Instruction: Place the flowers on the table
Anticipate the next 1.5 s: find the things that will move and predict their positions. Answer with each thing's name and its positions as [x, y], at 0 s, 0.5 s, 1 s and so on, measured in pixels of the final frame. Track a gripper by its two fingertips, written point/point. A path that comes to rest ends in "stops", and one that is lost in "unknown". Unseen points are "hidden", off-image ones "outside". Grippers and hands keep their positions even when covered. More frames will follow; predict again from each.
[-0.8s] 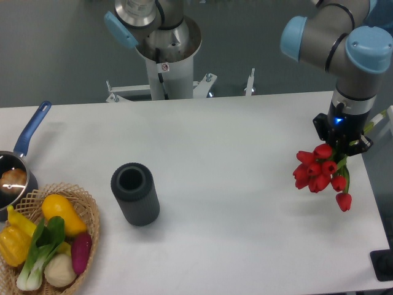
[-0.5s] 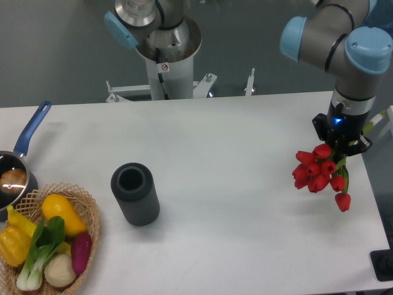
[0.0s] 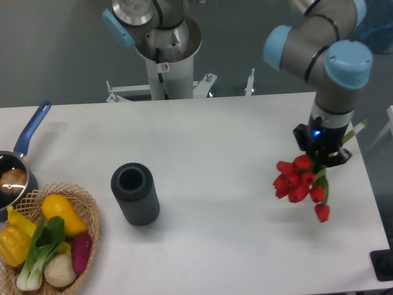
red tulip bouquet: [308, 176] [274, 194] [258, 212] [258, 212]
robot gripper: [317, 159]/[325, 163] [281, 178]/[289, 182] [258, 181]/[278, 195] [262, 176]/[293, 196]

